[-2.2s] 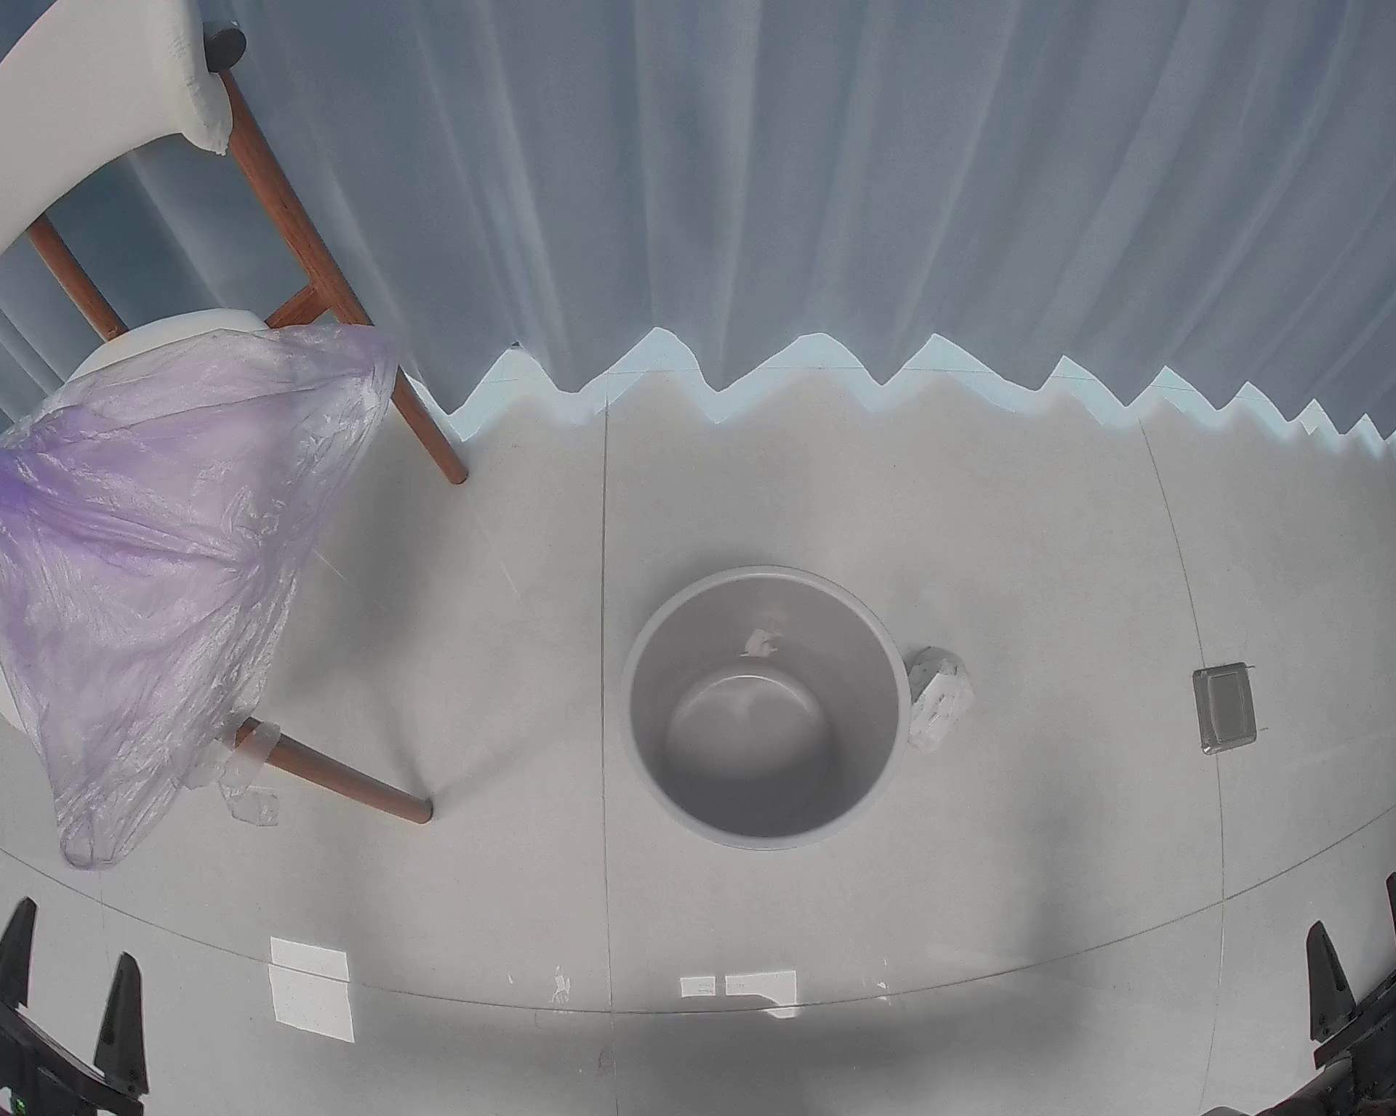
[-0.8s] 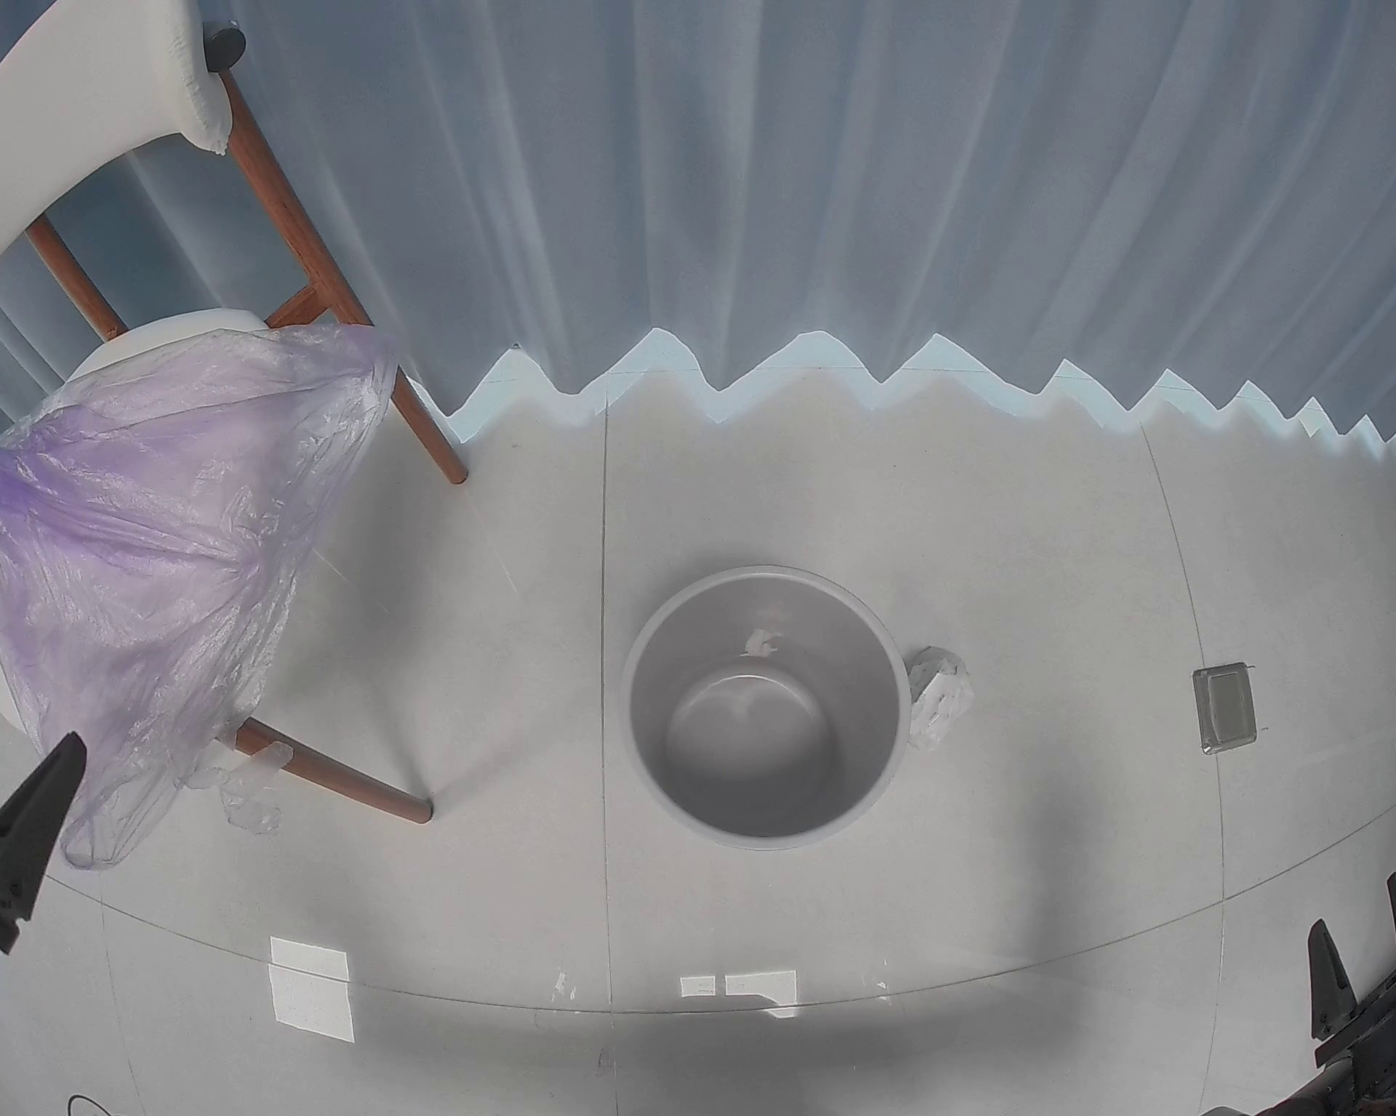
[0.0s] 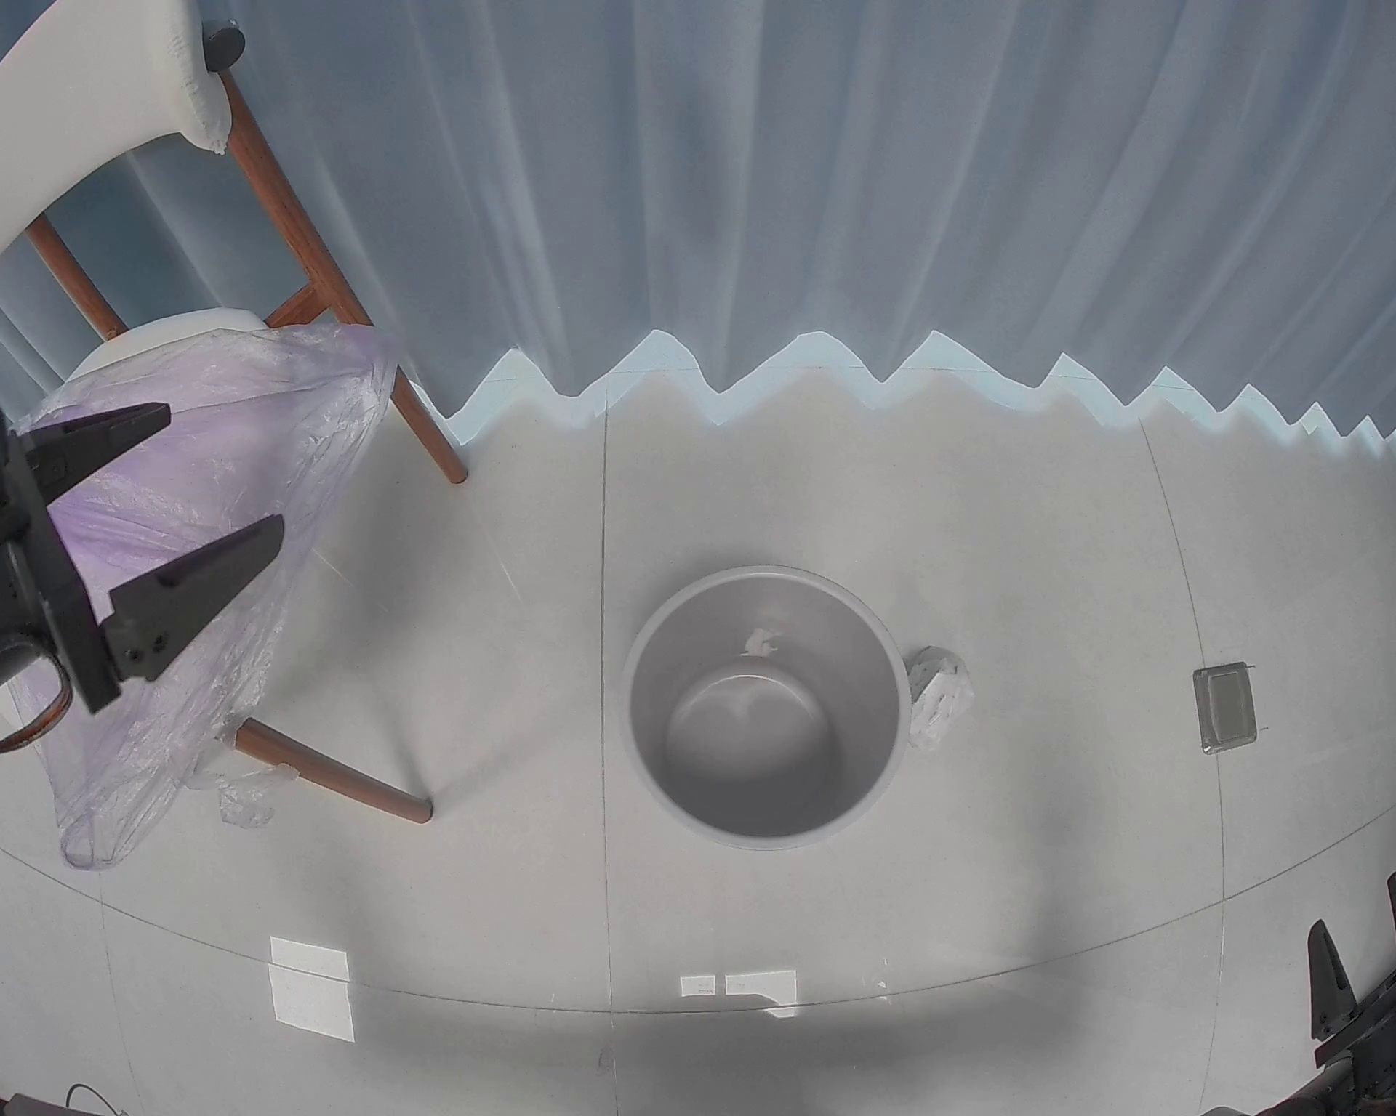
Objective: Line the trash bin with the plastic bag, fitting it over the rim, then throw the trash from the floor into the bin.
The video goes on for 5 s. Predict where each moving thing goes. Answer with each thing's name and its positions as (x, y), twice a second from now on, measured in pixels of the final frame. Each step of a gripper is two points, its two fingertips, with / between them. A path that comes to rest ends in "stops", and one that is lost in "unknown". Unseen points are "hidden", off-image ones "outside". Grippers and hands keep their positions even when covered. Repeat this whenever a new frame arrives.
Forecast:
purple plastic bag: (166, 545) (166, 545) (166, 545) (166, 545) (166, 545) (166, 545) (166, 545) (167, 542) (176, 545) (202, 565) (257, 585)
robot's left gripper: (167, 411)/(272, 524) (215, 423)/(357, 539) (223, 438)/(361, 556) (233, 462)/(356, 589) (202, 479)/(307, 609) (197, 525)/(290, 645) (204, 518)/(296, 627) (246, 564)/(252, 570) (241, 543)/(247, 546) (277, 601)/(283, 604) (322, 617)/(327, 618)

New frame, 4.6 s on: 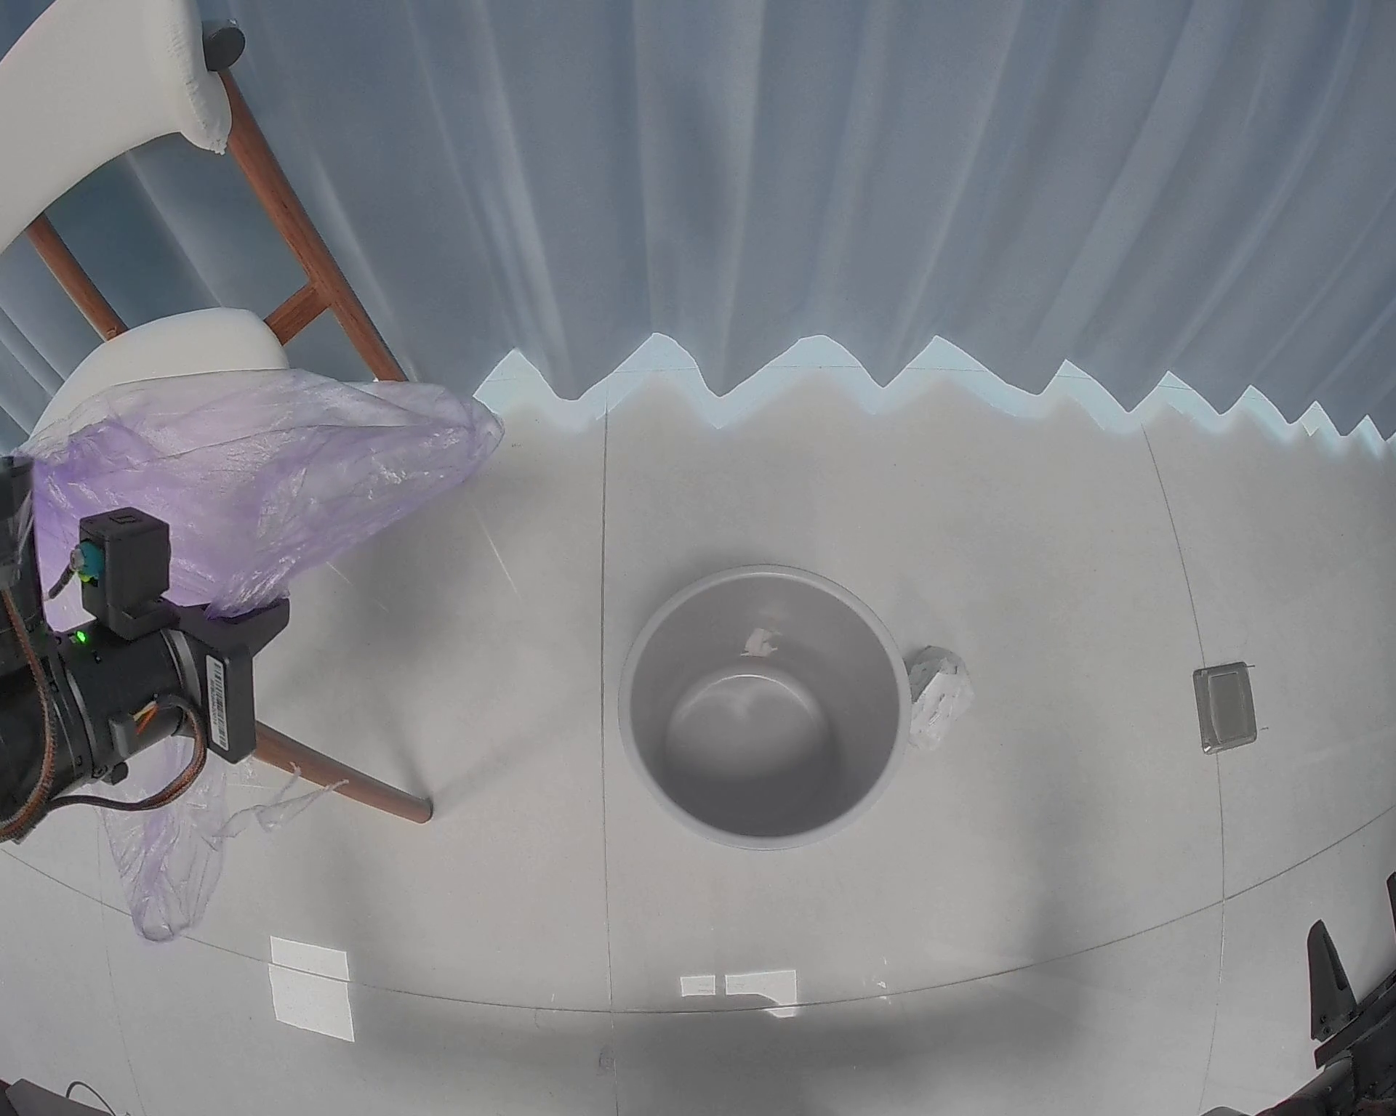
purple plastic bag: (209, 569) (268, 588) (327, 580) (432, 534) (549, 554) (666, 574) (690, 614) (679, 670) (706, 700) (732, 685) (743, 686)
robot's left gripper: (280, 608)/(286, 610) (332, 615)/(337, 616) (370, 534)/(371, 532) (513, 315)/(510, 305) (728, 391)/(729, 381) (693, 419)/(694, 412) (649, 475)/(650, 470) (686, 546)/(690, 544) (733, 480)/(737, 477) (724, 480)/(729, 479) (741, 558)/(746, 557)

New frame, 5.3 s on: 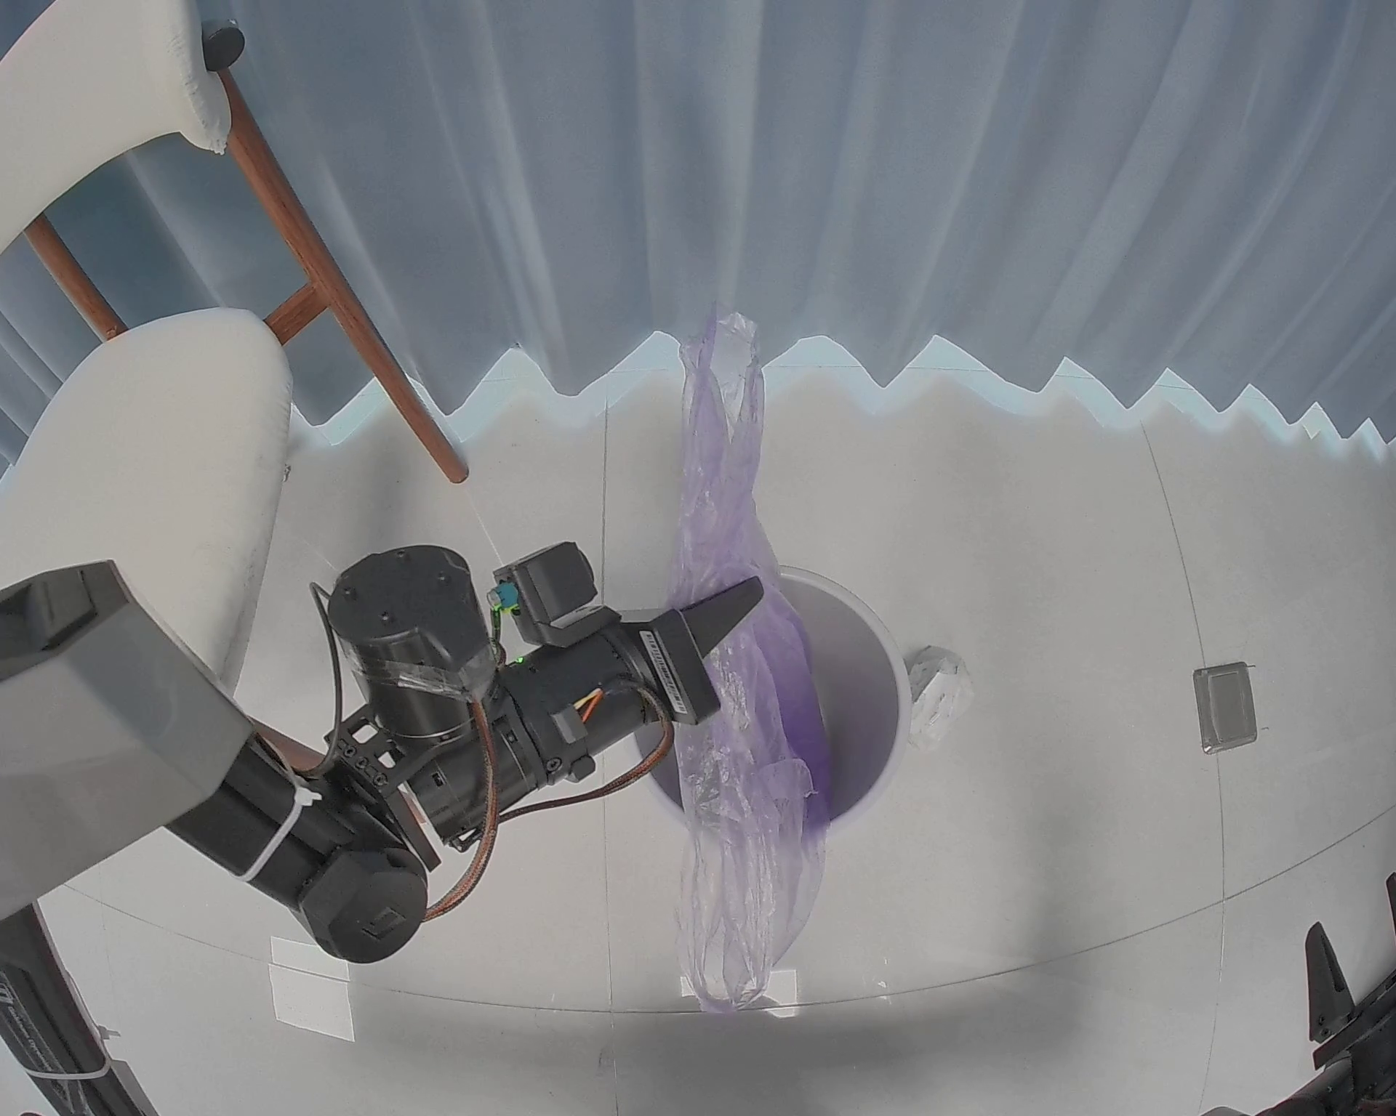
purple plastic bag: (748, 689) (755, 684) (748, 689) (746, 684) (755, 680) (759, 681) (764, 682) (770, 683) (782, 684) (794, 686) (799, 688)
robot's left gripper: (750, 587)/(755, 587) (760, 609)/(765, 609) (745, 636)/(750, 636) (776, 640)/(782, 641) (794, 646)/(800, 648) (803, 656)/(809, 657) (805, 660)/(811, 662) (810, 667)/(816, 669) (798, 675)/(807, 678) (671, 696)/(785, 718) (611, 745)/(720, 774)
robot's right gripper: (1317, 930)/(1390, 885) (1325, 922)/(1395, 881) (1324, 857)/(1347, 846) (1166, 740)/(1201, 777) (981, 607)/(1050, 666) (862, 529)/(950, 590) (815, 567)/(909, 615) (821, 556)/(889, 588) (850, 565)/(855, 567) (867, 554)/(872, 557) (873, 557)/(878, 560)

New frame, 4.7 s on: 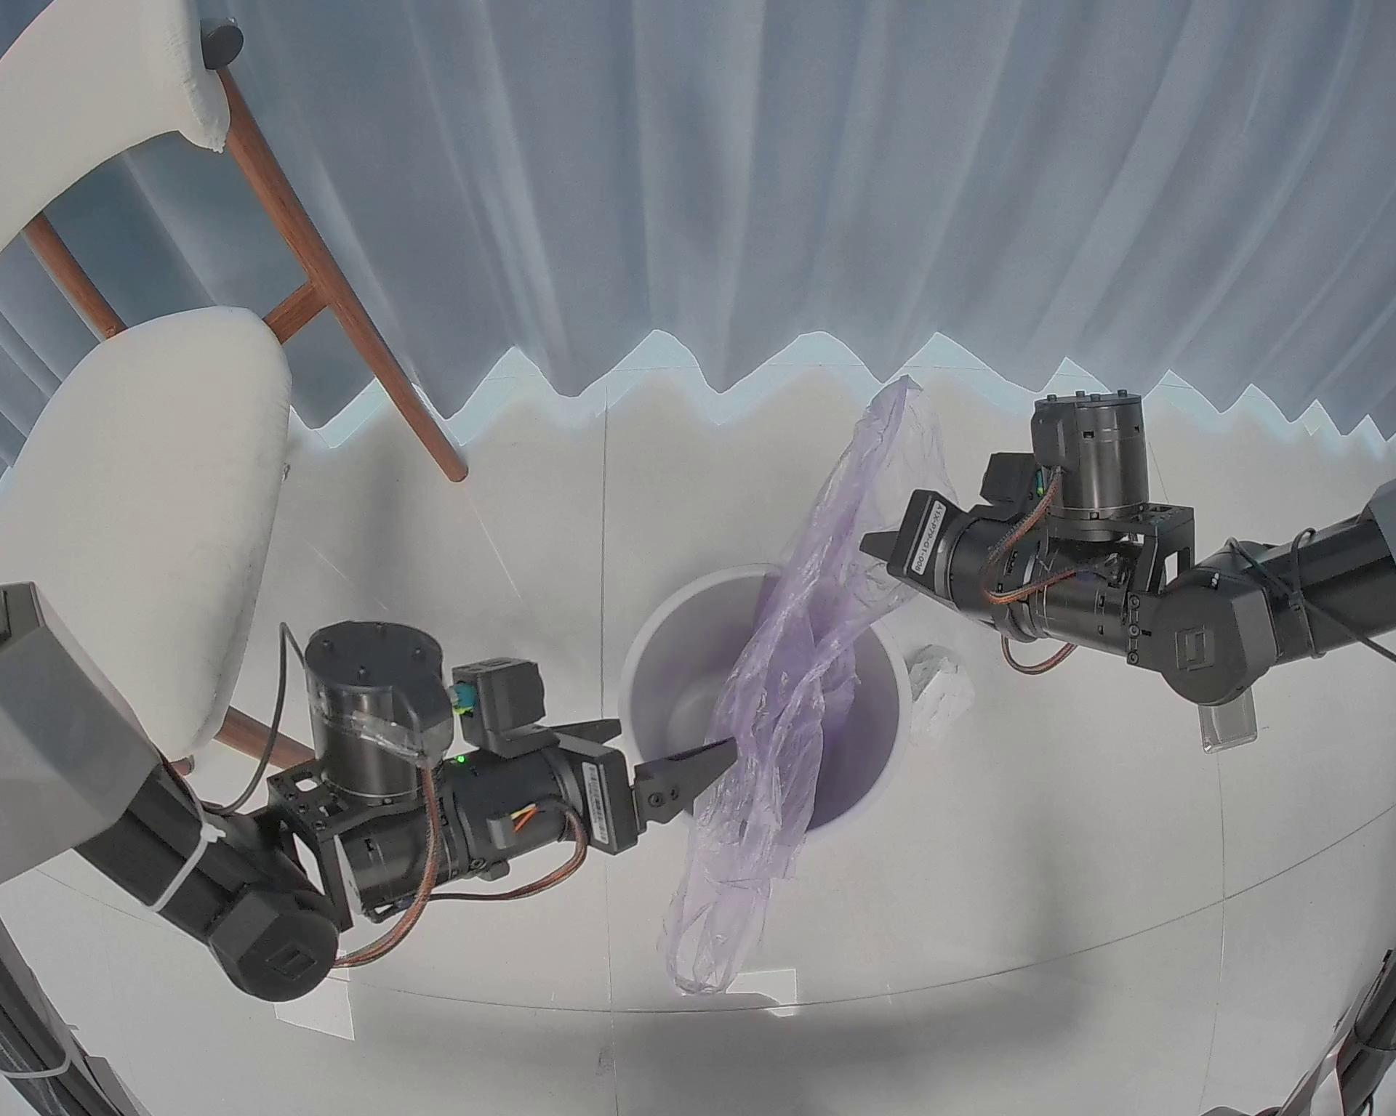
purple plastic bag: (798, 687) (800, 689) (802, 692) (791, 694) (771, 690) (749, 650) (742, 624) (748, 619) (748, 639) (739, 658) (750, 656)
robot's left gripper: (619, 726)/(730, 749) (632, 749)/(740, 785) (681, 774)/(745, 796) (651, 751)/(656, 751) (570, 749)/(575, 749) (562, 628)/(567, 626) (539, 646)/(543, 644) (547, 664)/(551, 661) (552, 658)/(556, 656) (567, 650)/(571, 647) (561, 647)/(565, 644)
robot's right gripper: (870, 549)/(875, 552) (875, 564)/(880, 567) (881, 567)/(886, 570) (897, 590)/(902, 593) (946, 589)/(950, 591) (917, 517)/(922, 520) (925, 529)/(929, 531) (928, 531)/(935, 535) (891, 507)/(956, 581) (822, 550)/(901, 626) (876, 632)/(881, 636)

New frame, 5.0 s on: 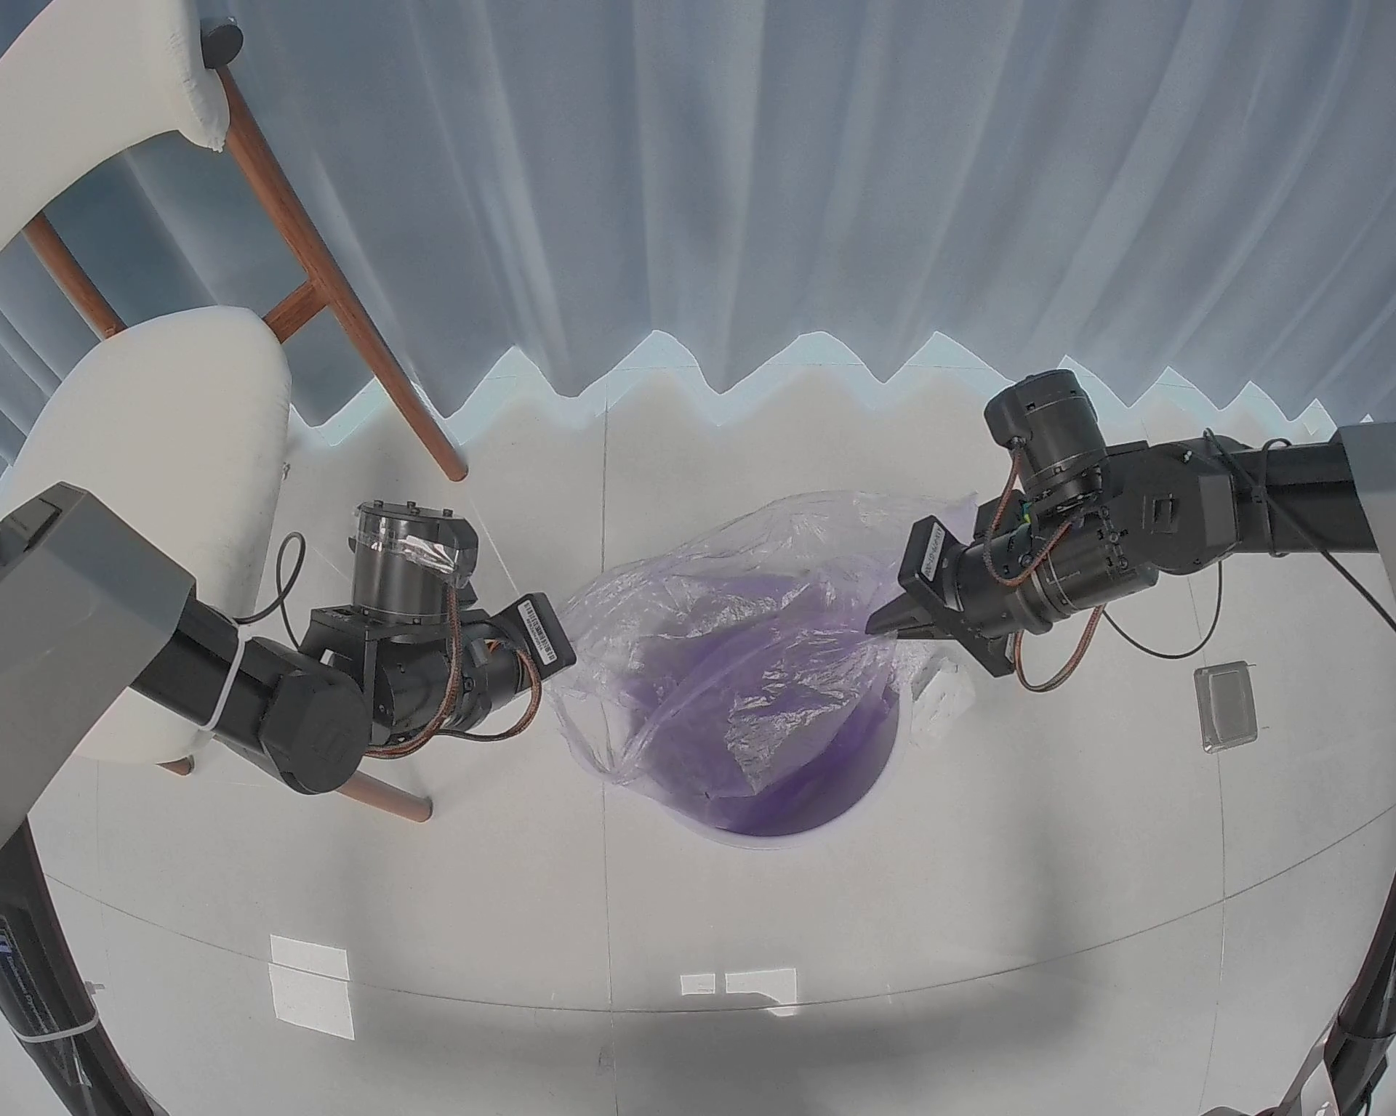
purple plastic bag: (750, 656) (772, 632) (763, 599) (751, 635) (749, 680) (760, 716) (765, 734) (758, 743) (758, 730) stops
robot's left gripper: (561, 647)/(565, 644) (507, 665)/(511, 662) (490, 640)/(494, 637) (489, 677)/(493, 674) (495, 769)/(499, 767) (540, 843)/(545, 841) (545, 863)/(549, 862) (511, 819)/(515, 818) (472, 790)/(570, 778) (443, 758)/(532, 713) (366, 743)/(442, 685)
robot's right gripper: (876, 632)/(881, 636) (986, 658)/(991, 661) (974, 515)/(979, 519) (946, 575)/(950, 577) (963, 679)/(967, 681) (971, 777)/(976, 779) (950, 819)/(955, 821) (954, 800)/(958, 801) (930, 748)/(991, 776) (872, 729)/(950, 822) (764, 770)/(845, 863)

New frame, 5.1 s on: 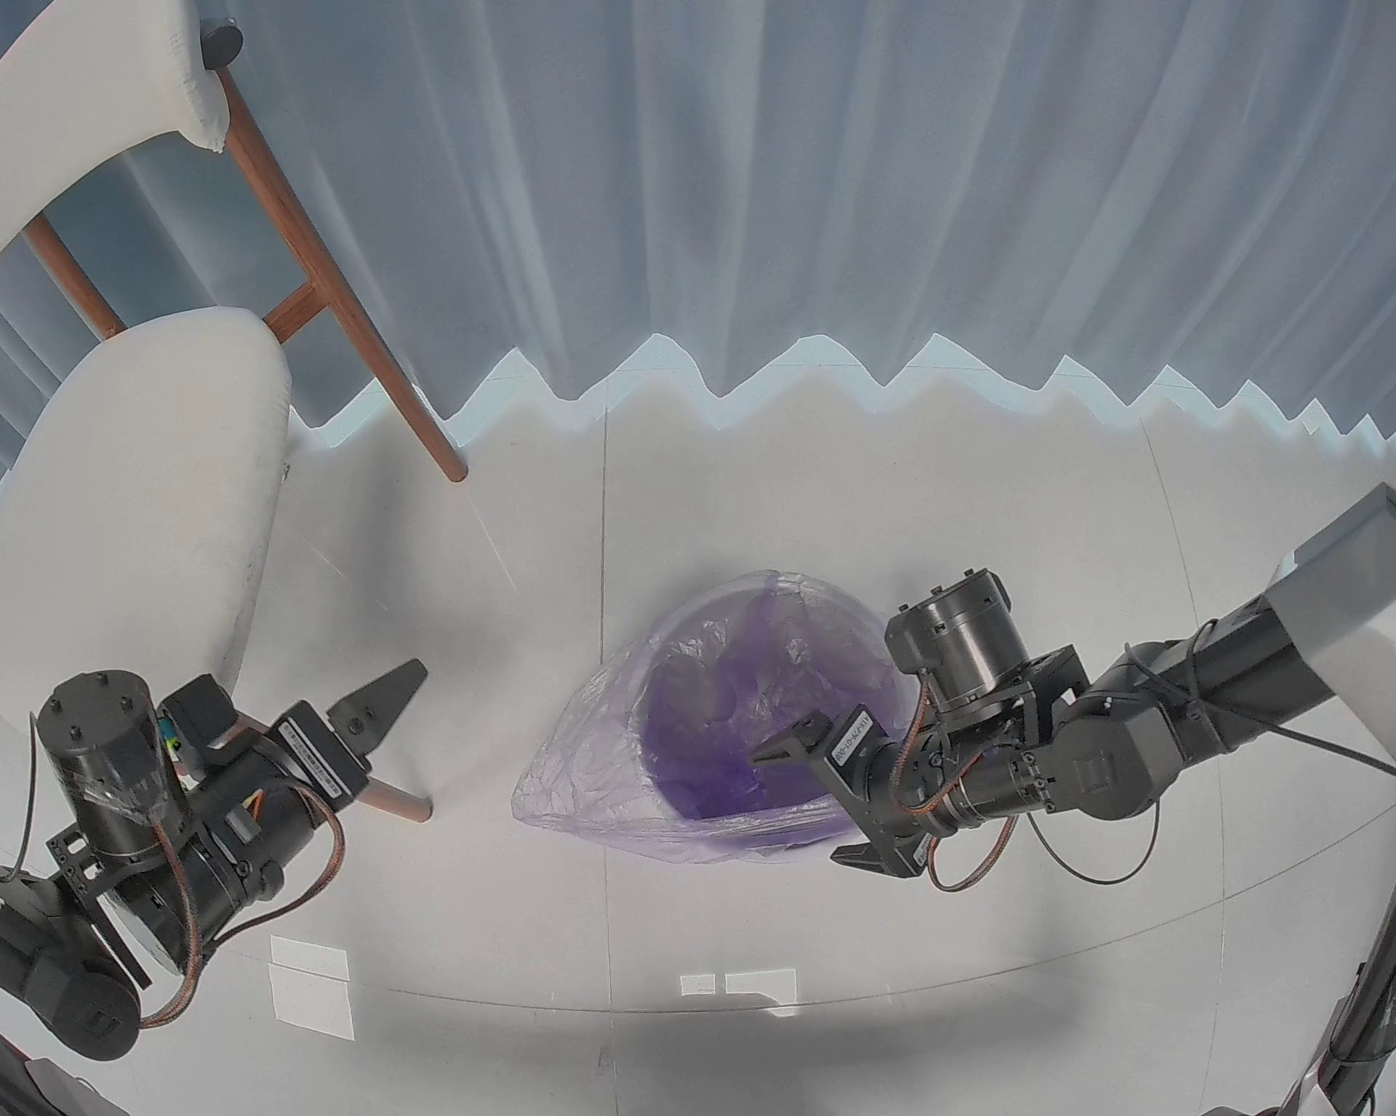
purple plastic bag: (748, 730) (748, 732) (746, 732) (755, 765) (754, 764) (751, 759) (755, 760) (758, 759) (759, 755) stops
robot's left gripper: (345, 733)/(418, 671) (301, 709)/(367, 639) (298, 710)/(363, 640) (300, 712)/(368, 645) (300, 713)/(370, 649) (296, 717)/(366, 652) (298, 724)/(369, 662) (299, 727)/(373, 668) stops
robot's right gripper: (758, 766)/(838, 858) (741, 762)/(816, 848) (795, 843)/(800, 848) (789, 953)/(794, 956) (809, 949)/(822, 954) (783, 923)/(884, 972) (897, 815)/(978, 880) (900, 820)/(979, 874) (928, 831)/(1009, 873) (910, 842)/(994, 864) (1012, 815)/(1080, 862)

